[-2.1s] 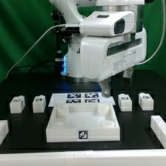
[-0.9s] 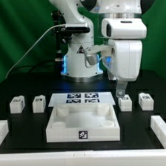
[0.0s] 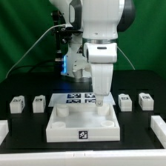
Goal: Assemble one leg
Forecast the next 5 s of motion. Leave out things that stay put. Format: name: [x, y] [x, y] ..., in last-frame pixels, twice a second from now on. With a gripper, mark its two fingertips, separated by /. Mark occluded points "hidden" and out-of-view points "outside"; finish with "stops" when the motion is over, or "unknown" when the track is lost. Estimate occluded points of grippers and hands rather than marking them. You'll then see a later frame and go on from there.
white square tabletop: [83, 123] [83, 123] [83, 123] [83, 123] [82, 124] [85, 126] [93, 130] [115, 136] [125, 138] stops
gripper: [99, 104]/[97, 95] [98, 105]/[96, 96] [85, 113]/[85, 102] [83, 114]/[84, 106] [84, 111]/[84, 109] [84, 110]/[84, 109] [91, 115]/[91, 114] [110, 121]/[110, 120] [119, 122]/[118, 121] [119, 123]/[118, 120] [120, 128]/[117, 117]

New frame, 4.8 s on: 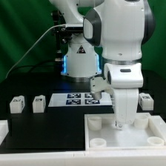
gripper: [119, 125]/[117, 119] [120, 129]/[116, 116] [120, 129]/[116, 116] [125, 113]/[132, 103] [142, 104]/[164, 99] [144, 104]/outside [144, 99]/outside [141, 101]/[164, 100] [138, 103]/[160, 104] [142, 103]/[156, 104] [144, 104]/[154, 104]

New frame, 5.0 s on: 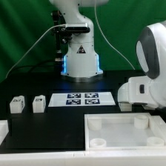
white table leg with tags: [148, 101] [151, 95] [154, 89] [154, 77] [151, 64] [147, 56] [149, 58] [161, 68] [162, 79] [158, 96] [159, 112]
gripper: [144, 104]/[154, 104] [144, 104]/[154, 104] [149, 91]/[160, 91] [146, 65]/[158, 65] [152, 66]/[164, 65] [141, 46]/[154, 46] [144, 51]/[157, 50] [156, 62]/outside [157, 64]/outside [151, 87]/outside [153, 108]/outside

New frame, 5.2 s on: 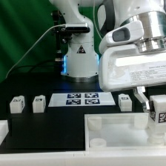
white table leg with tags: [160, 118] [159, 120] [158, 124] [157, 124] stops
gripper: [153, 111]/outside [152, 113]/outside [153, 117]/outside [151, 118]/[165, 116] [150, 119]/[165, 117] [145, 120]/outside [140, 120]/outside [139, 120]/outside [137, 115]/outside [139, 113]/outside [143, 122]/outside

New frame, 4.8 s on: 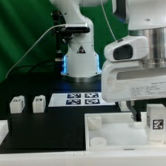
gripper: [140, 120]/outside [144, 122]/outside [147, 122]/outside [150, 121]/outside [151, 123]/[163, 127] [153, 122]/[158, 127] [157, 122]/[160, 130] [153, 121]/outside [145, 124]/outside [151, 124]/outside [155, 124]/outside

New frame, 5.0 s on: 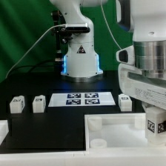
gripper: [155, 124]/outside [162, 126]/outside [149, 124]/outside [140, 127]/outside [141, 128]/outside [150, 127]/[165, 129] [155, 127]/[163, 132] [157, 125]/[165, 135] [146, 124]/outside [140, 128]/outside [146, 128]/outside

